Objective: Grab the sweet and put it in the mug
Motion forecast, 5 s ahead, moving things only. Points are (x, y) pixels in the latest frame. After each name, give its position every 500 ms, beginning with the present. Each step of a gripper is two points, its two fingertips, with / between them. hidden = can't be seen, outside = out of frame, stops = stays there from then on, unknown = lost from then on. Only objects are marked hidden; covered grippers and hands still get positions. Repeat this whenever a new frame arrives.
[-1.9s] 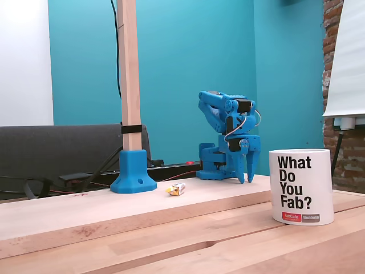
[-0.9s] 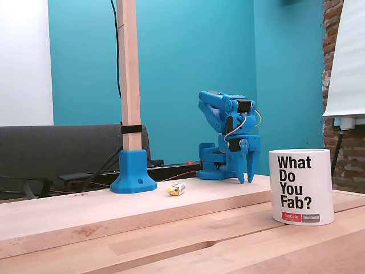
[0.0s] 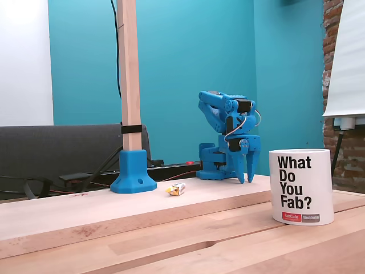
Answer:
blue robot gripper: (242, 183)/(250, 182) (242, 171)/(250, 170) (242, 159)/(250, 158) (225, 153)/(236, 152) (212, 155)/(227, 154) (206, 165)/(221, 164) (199, 168)/(214, 168) (186, 166)/(199, 166) (167, 167)/(178, 167) (168, 175)/(179, 176) (170, 181)/(185, 182)

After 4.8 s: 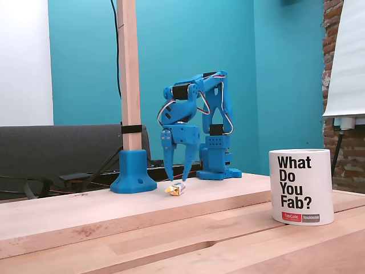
yellow and white wrapped sweet: (176, 189) (176, 189) (176, 189) (176, 189) (176, 189) (176, 189) (180, 188) (185, 188) (200, 168) (233, 131) (260, 116)
blue robot gripper: (172, 180)/(184, 181) (168, 182)/(187, 183) (165, 183)/(191, 185) (161, 186)/(193, 189) (160, 191)/(190, 194) (160, 191)/(190, 194) (167, 190)/(192, 193) (177, 188)/(194, 191) (194, 171)/(208, 173) (226, 136)/(241, 136) (253, 120)/(268, 120)

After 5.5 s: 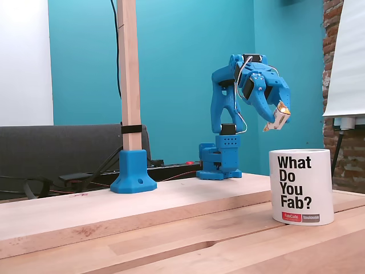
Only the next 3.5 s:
yellow and white wrapped sweet: (278, 117) (311, 112) (300, 119) (295, 134) (297, 152) hidden hidden hidden
blue robot gripper: (273, 122)/(287, 122) (309, 116)/(320, 115) (297, 123)/(309, 122) (287, 126)/(302, 127) (280, 126)/(302, 128) (278, 124)/(297, 125) (271, 138)/(276, 138) (264, 166)/(266, 167)

